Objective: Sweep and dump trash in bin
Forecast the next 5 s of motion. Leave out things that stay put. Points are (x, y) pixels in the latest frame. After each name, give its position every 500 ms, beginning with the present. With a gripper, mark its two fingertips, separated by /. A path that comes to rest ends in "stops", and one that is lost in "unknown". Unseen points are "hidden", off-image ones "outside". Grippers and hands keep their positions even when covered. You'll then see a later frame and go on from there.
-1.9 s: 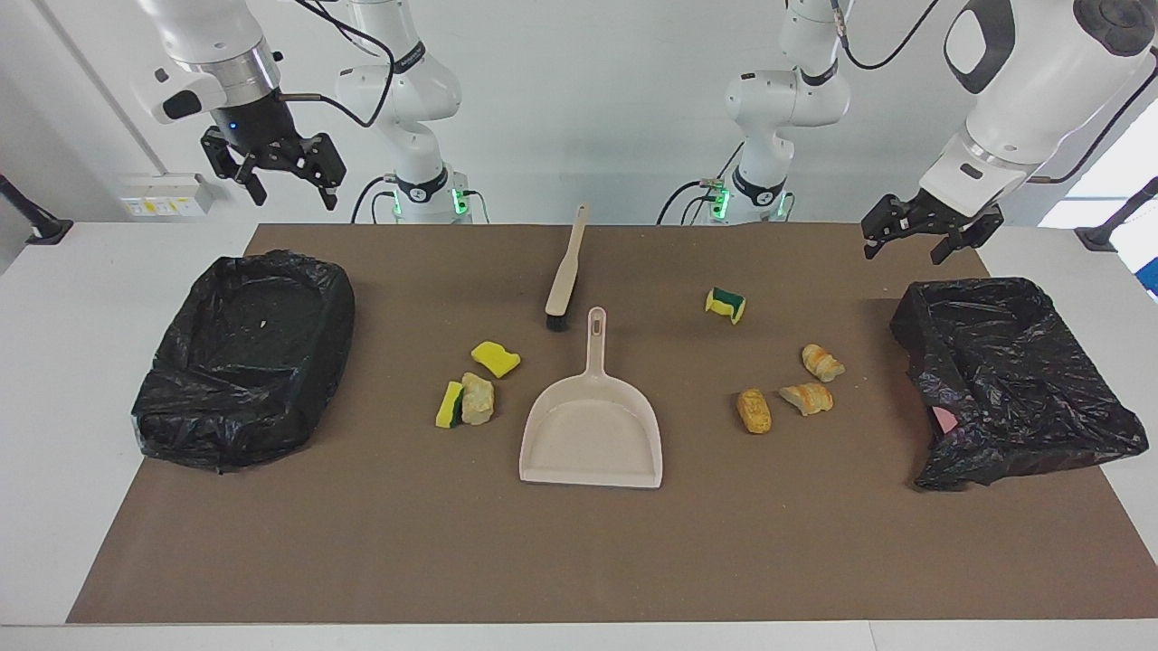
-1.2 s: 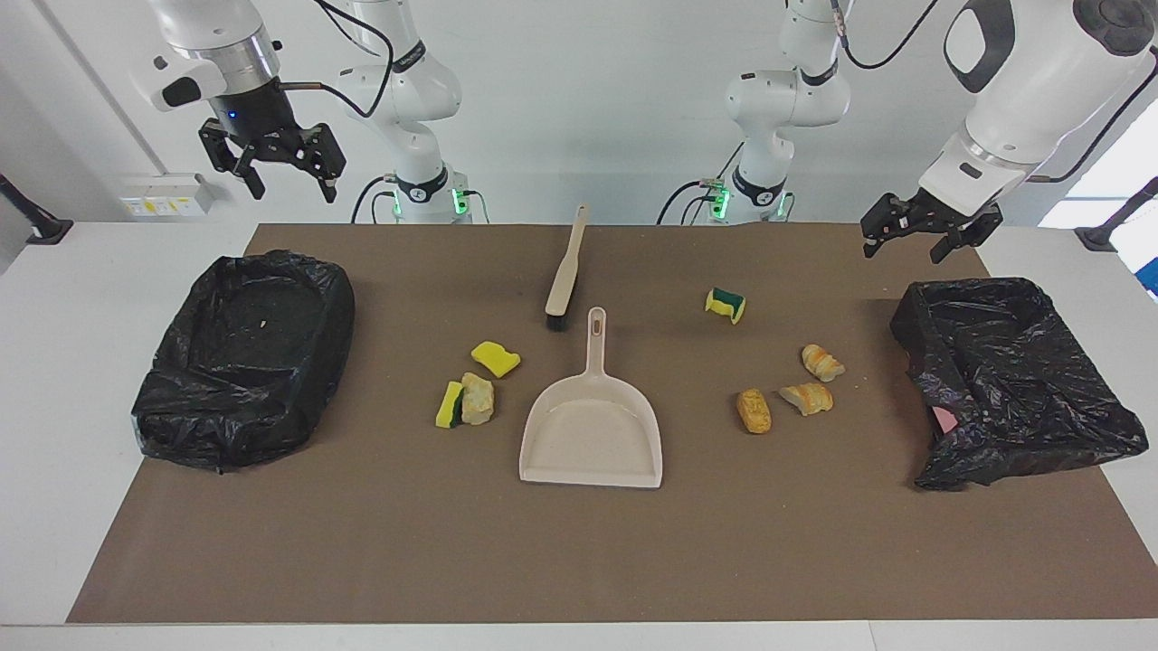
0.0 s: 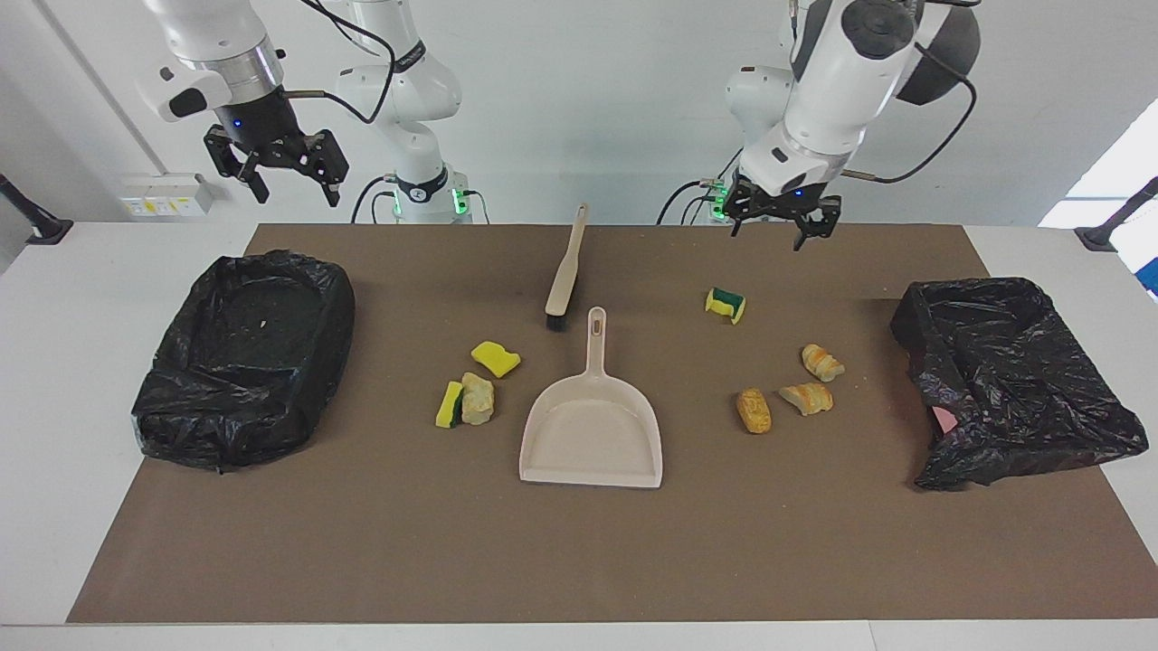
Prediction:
beige hand brush: (565, 277) (565, 277) (565, 277) (565, 277) (565, 277) (589, 273) (643, 288) (723, 325) (808, 359) (865, 354) (874, 355)
robot's left gripper: (739, 233)/(797, 246) (642, 209)/(694, 223) (573, 218)/(617, 230) (554, 236)/(594, 246) (559, 244)/(585, 249) (578, 239)/(590, 240) (630, 250)/(642, 248) (697, 290)/(709, 285) (780, 329)/(793, 322) (829, 323)/(841, 316) (844, 325)/(855, 320)
robot's right gripper: (268, 199)/(334, 203) (269, 200)/(334, 204) (269, 200)/(334, 204) (270, 201)/(335, 205) (270, 202)/(336, 205) (272, 202)/(338, 205) (319, 239)/(385, 237) (419, 296)/(479, 299) (524, 328)/(577, 331) (570, 344)/(619, 343) (572, 351)/(606, 351)

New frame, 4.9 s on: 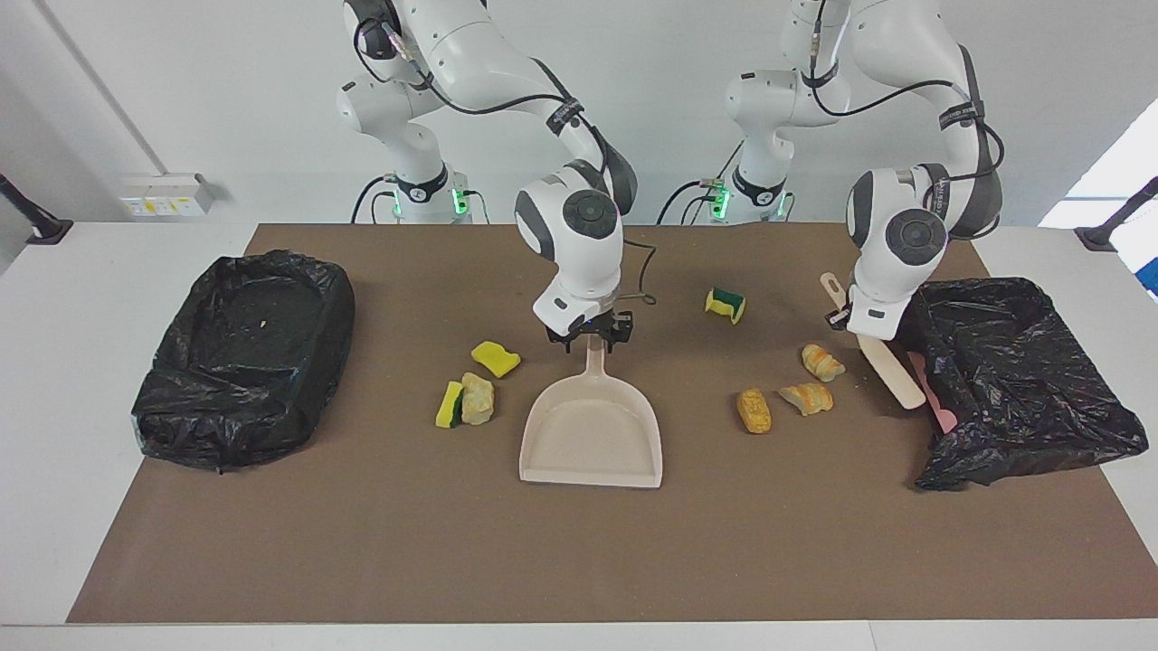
beige hand brush: (881, 354) (847, 359) (820, 370) (815, 373) (790, 372) (730, 361) (672, 338) (681, 313) (729, 284) (742, 269) (740, 287)
beige dustpan: (592, 423) (611, 418) (582, 374) (597, 348) (613, 336) stops
oval brown bread roll: (755, 411) (755, 411) (755, 411) (755, 411) (740, 407) (681, 382) (620, 345) (605, 335) stops
ridged croissant: (807, 398) (806, 398) (793, 398) (785, 397) (760, 390) (700, 369) (645, 346) (628, 338) stops
small striped bread roll: (821, 362) (815, 362) (795, 362) (789, 362) (773, 356) (755, 348) stops
robot's left gripper: (847, 325)/(859, 319) (819, 326)/(831, 323) (801, 333)/(813, 332) (799, 336)/(812, 337) (789, 337)/(802, 339) (731, 326)/(742, 330) (661, 296)/(672, 301) (675, 274)/(687, 277) (703, 248)/(715, 243) (711, 232)/(720, 225) (705, 270)/(714, 264)
robot's right gripper: (569, 349)/(610, 350) (579, 355)/(595, 351) (510, 327)/(522, 315) (516, 307)/(522, 293) (550, 325)/(554, 312) (556, 325)/(561, 313) (556, 325)/(561, 313) (556, 325)/(561, 313) (553, 331)/(555, 319) stops

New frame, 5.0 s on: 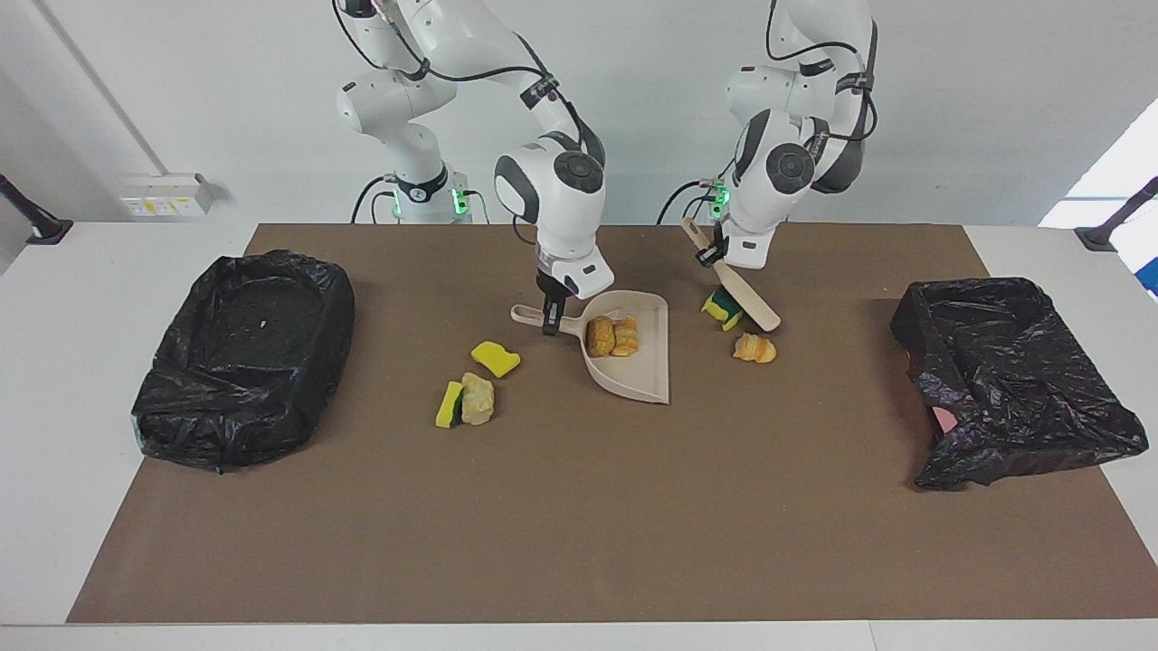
beige hand brush: (740, 286) (735, 322) (689, 324) (638, 313) (663, 315) (686, 316) (692, 313) (655, 295) (637, 287) stops
beige dustpan: (617, 340) (617, 340) (617, 340) (617, 340) (612, 343) (604, 344) (579, 337) (494, 327) (310, 308) (220, 295) (197, 293)
oval brown bread roll: (601, 336) (601, 336) (601, 336) (597, 338) (593, 339) (586, 339) (557, 330) (472, 315) (294, 291) (204, 277) (258, 292)
ridged croissant: (624, 336) (624, 336) (624, 336) (617, 338) (615, 341) (609, 342) (582, 335) (499, 325) (322, 303) (235, 292) (273, 315)
small striped bread roll: (755, 349) (730, 374) (685, 387) (639, 382) (634, 384) (625, 384) (596, 379) (499, 373) (298, 352) (214, 340) (261, 352)
green and yellow sponge: (722, 309) (714, 339) (648, 344) (626, 352) (631, 349) (631, 345) (606, 339) (526, 328) (341, 308) (258, 301) (291, 332)
robot's left gripper: (705, 268)/(714, 262) (709, 296)/(720, 293) (672, 292)/(683, 292) (630, 276)/(642, 278) (652, 274)/(664, 275) (670, 280)/(682, 280) (676, 279)/(688, 278) (636, 264)/(647, 263) (617, 253)/(629, 252) (621, 270)/(653, 267) (694, 308)/(737, 305)
robot's right gripper: (550, 334)/(552, 322) (550, 334)/(552, 322) (550, 334)/(552, 322) (549, 335)/(551, 322) (549, 335)/(551, 322) (539, 337)/(542, 324) (505, 319)/(510, 306) (408, 297)/(418, 284) (233, 278)/(248, 265) (109, 249)/(125, 237) (95, 262)/(104, 246)

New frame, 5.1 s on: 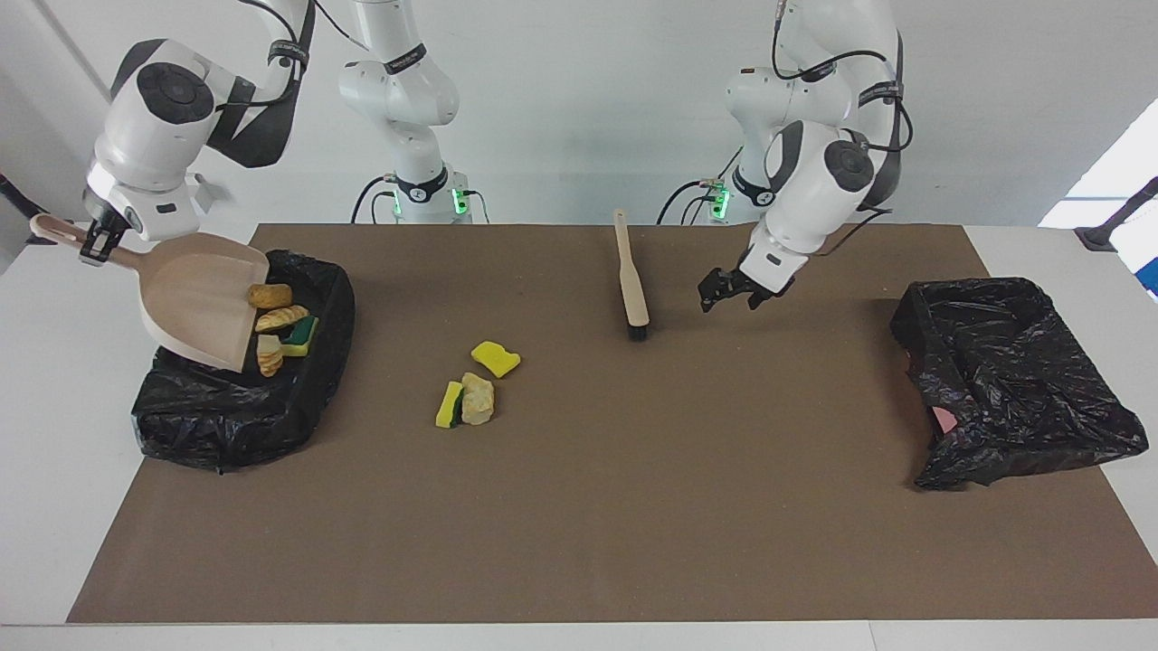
beige dustpan: (195, 293) (187, 282) (277, 261) (394, 306) (510, 376) (580, 414) (638, 443) stops
small striped bread roll: (270, 354) (270, 400) stops
robot's left gripper: (705, 309)/(748, 306) (791, 297)/(842, 297) (835, 259)/(893, 260) (862, 257)/(919, 256) (860, 257)/(918, 256) (863, 262)/(921, 260) (860, 260)/(919, 260) (844, 273)/(903, 275) (730, 332)/(787, 337) (648, 372)/(701, 374) (618, 377)/(668, 377)
robot's right gripper: (92, 261)/(100, 246) (74, 236)/(80, 219) (175, 172)/(192, 163) (348, 222)/(368, 219) (498, 298)/(517, 299) (607, 347)/(624, 348) (626, 371)/(643, 371) (602, 346)/(654, 346) (576, 247)/(629, 247) (589, 226)/(633, 222) (602, 242)/(644, 237)

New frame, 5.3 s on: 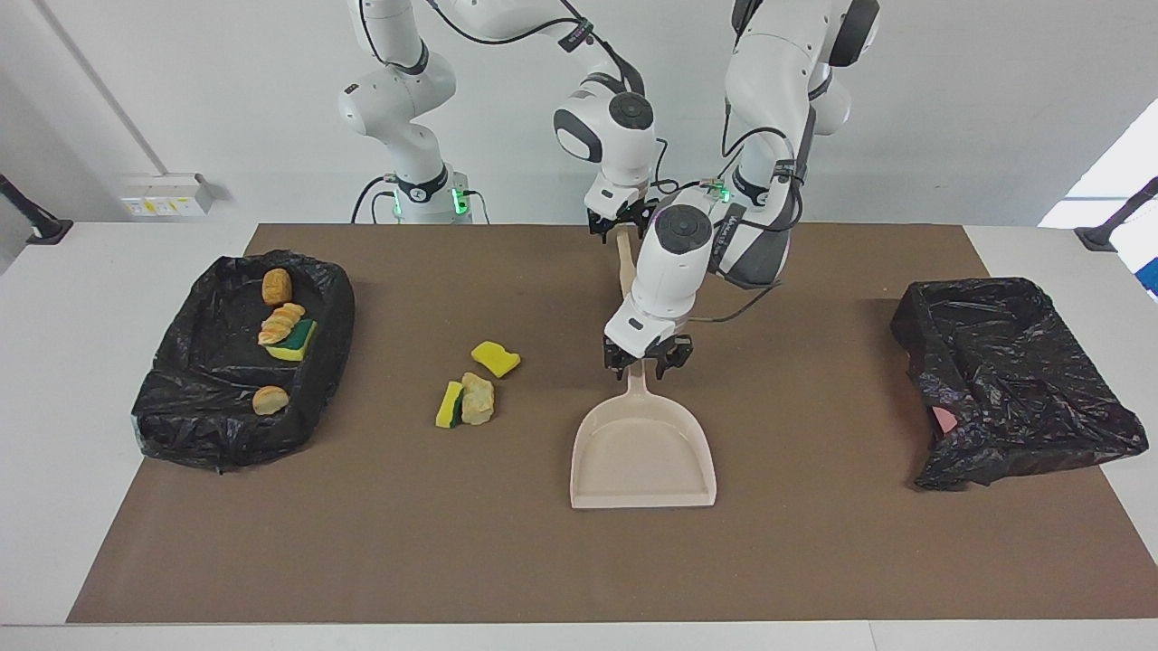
beige hand brush: (630, 286) (628, 286) (628, 289) (628, 297) (629, 300) (621, 298) (624, 297) (621, 291) (538, 293) (430, 356) (457, 371)
beige dustpan: (642, 445) (647, 447) (675, 446) (719, 430) (743, 417) (802, 412) (812, 394) (794, 379) (743, 371) (670, 361) (649, 352)
yellow sponge piece with dark backing: (451, 403) (451, 403) (451, 403) (451, 403) (451, 403) (451, 403) (451, 403) (451, 403) (451, 403) (451, 403) (485, 392)
pale beige lump: (478, 398) (478, 398) (478, 398) (478, 398) (478, 398) (478, 398) (478, 398) (478, 398) (478, 398) (478, 398) (507, 384)
robot's left gripper: (619, 376)/(656, 376) (629, 377)/(645, 377) (670, 371)/(687, 373) (737, 352)/(755, 358) (777, 344)/(794, 353) (849, 347)/(865, 359) (879, 345)/(891, 359) (872, 353)/(879, 369) (817, 351)/(823, 367) (729, 336)/(734, 350) (710, 320)/(715, 334)
robot's right gripper: (606, 241)/(640, 236) (616, 247)/(623, 246) (616, 249)/(620, 249) (616, 257)/(621, 257) (616, 259)/(633, 256) (611, 258)/(640, 254) (622, 257)/(635, 255) (614, 247)/(627, 246) (540, 239)/(554, 242) (415, 305)/(430, 307) (432, 323)/(445, 322)

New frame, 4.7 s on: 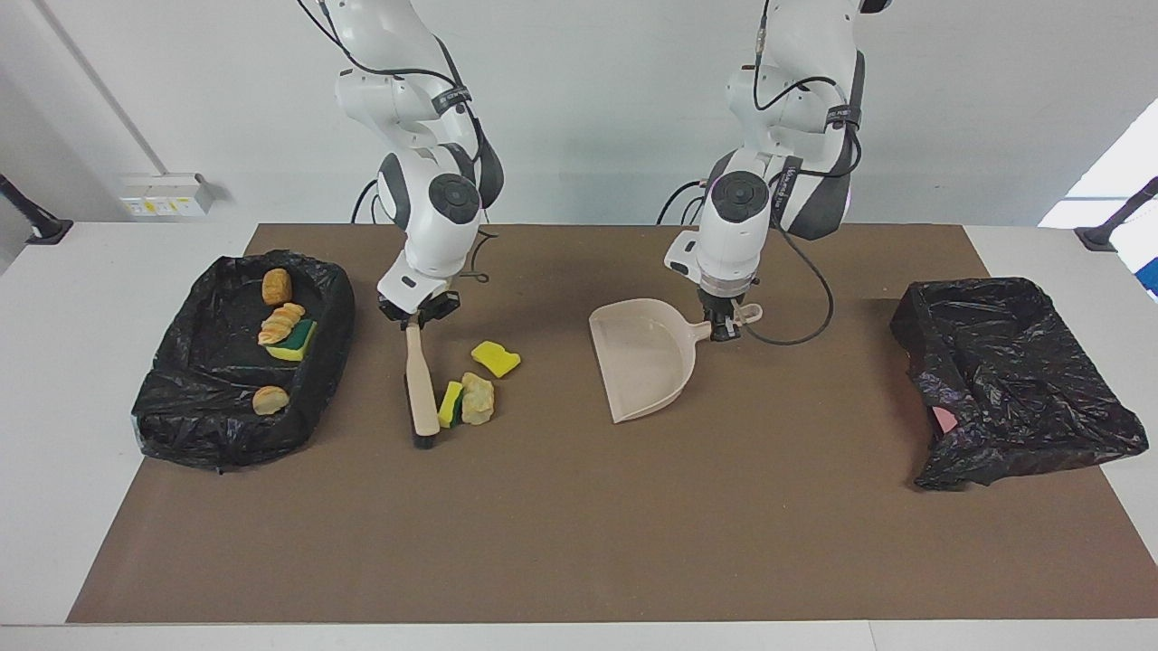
beige hand brush: (420, 380) (493, 363) (565, 346) (612, 345) (530, 299) (498, 295) (545, 293) (591, 291) (574, 268) (572, 264) (582, 276)
beige dustpan: (648, 354) (649, 349) (650, 349) (653, 349) (655, 347) (646, 335) (648, 333) (650, 331) (686, 351) (742, 365) (841, 355)
yellow sponge piece: (496, 358) (516, 340) (549, 326) (554, 325) (554, 325) (554, 326) (590, 329) (626, 333) (661, 349) (715, 362) (813, 352)
yellow sponge piece with dark backing: (452, 403) (517, 382) (593, 364) (646, 382) (648, 382) (633, 367) (642, 363) (651, 358) (698, 378) (760, 396) (859, 389)
pale beige lump: (478, 398) (536, 371) (606, 348) (648, 347) (651, 347) (639, 333) (645, 330) (651, 327) (693, 345) (752, 359) (851, 352)
robot's left gripper: (710, 326)/(716, 340) (710, 319)/(715, 333) (711, 319)/(716, 332) (712, 319)/(718, 333) (717, 321)/(722, 334) (706, 311)/(710, 324) (700, 303)/(703, 316) (707, 308)/(712, 321) (739, 324)/(745, 338) (805, 335)/(813, 350) (920, 330)/(930, 347)
robot's right gripper: (404, 326)/(418, 326) (470, 317)/(482, 315) (543, 307)/(555, 304) (603, 298)/(616, 294) (521, 243)/(535, 242) (491, 244)/(504, 244) (564, 264)/(576, 262) (584, 248)/(597, 246) (546, 218)/(560, 217) (564, 222)/(576, 222) (577, 233)/(588, 233)

